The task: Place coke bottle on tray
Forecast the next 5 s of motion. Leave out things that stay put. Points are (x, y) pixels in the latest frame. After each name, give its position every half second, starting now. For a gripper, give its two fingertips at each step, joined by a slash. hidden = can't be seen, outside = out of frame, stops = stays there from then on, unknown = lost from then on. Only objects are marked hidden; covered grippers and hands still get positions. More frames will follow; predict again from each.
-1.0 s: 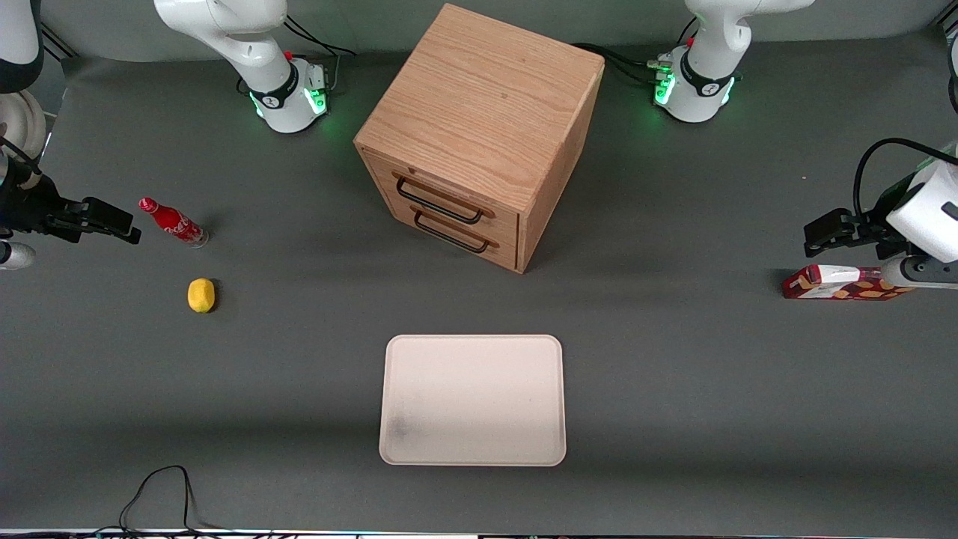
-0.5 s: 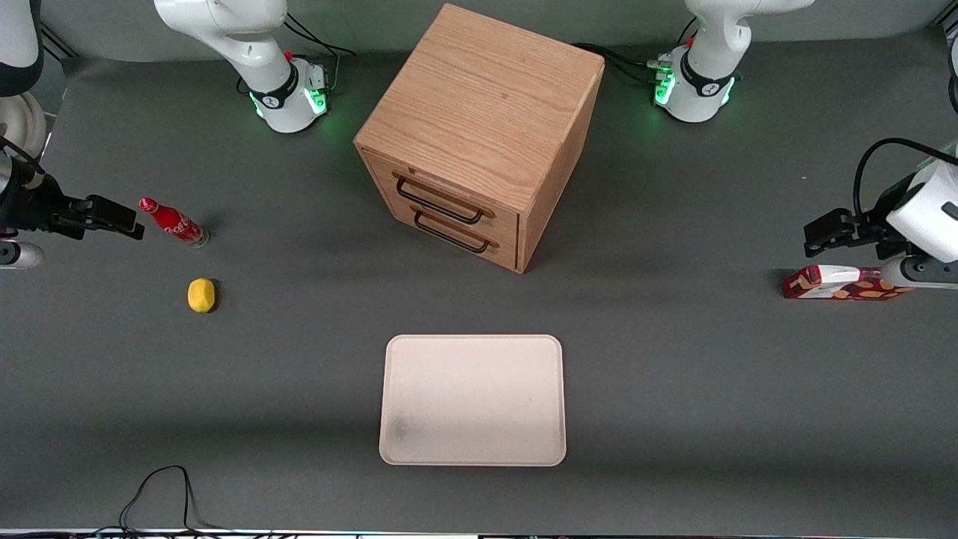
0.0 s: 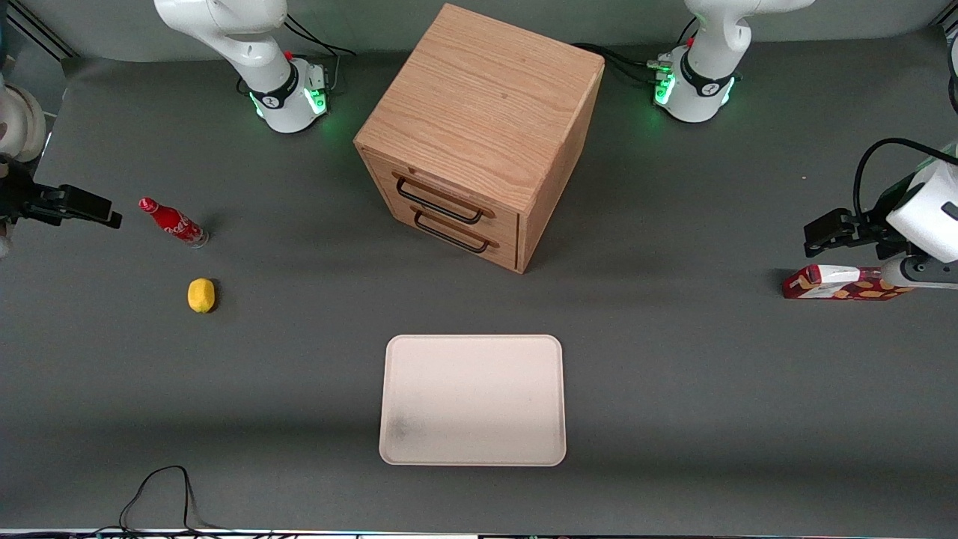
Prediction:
red coke bottle: (175, 223) (175, 223) (175, 223) (175, 223) (175, 223) (175, 223) (175, 223) (175, 223) (175, 223) (171, 224) (133, 222)
gripper: (64, 220)/(118, 223) (39, 217)/(93, 219) (39, 199)/(92, 198) (55, 152)/(107, 151) (87, 179)/(133, 178) (104, 193)/(145, 189) (120, 204)/(160, 197) (127, 205)/(165, 198) (144, 206)/(158, 203) (141, 206)/(155, 203) (99, 201)/(114, 199)

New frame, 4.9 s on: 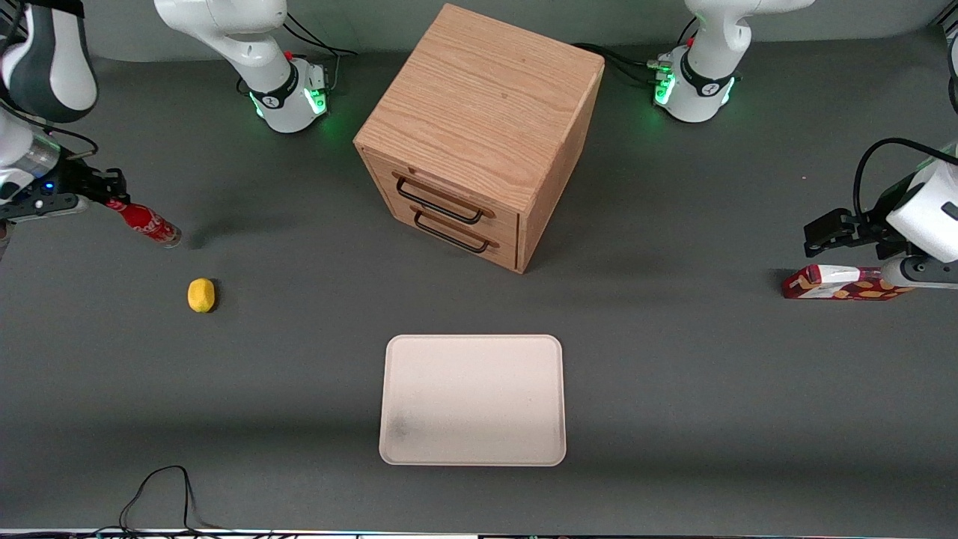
red coke bottle: (145, 222) (102, 224) (102, 263) (210, 343) (302, 377) (371, 398) (391, 409) (398, 418) stops
gripper: (114, 203)/(128, 201) (62, 200)/(80, 198) (45, 241)/(65, 238) (173, 329)/(191, 327) (284, 379)/(301, 376) (353, 381)/(369, 377) (369, 392)/(385, 389) (373, 399)/(390, 395) (354, 403)/(401, 394) (353, 403)/(401, 395) (283, 374)/(334, 369)

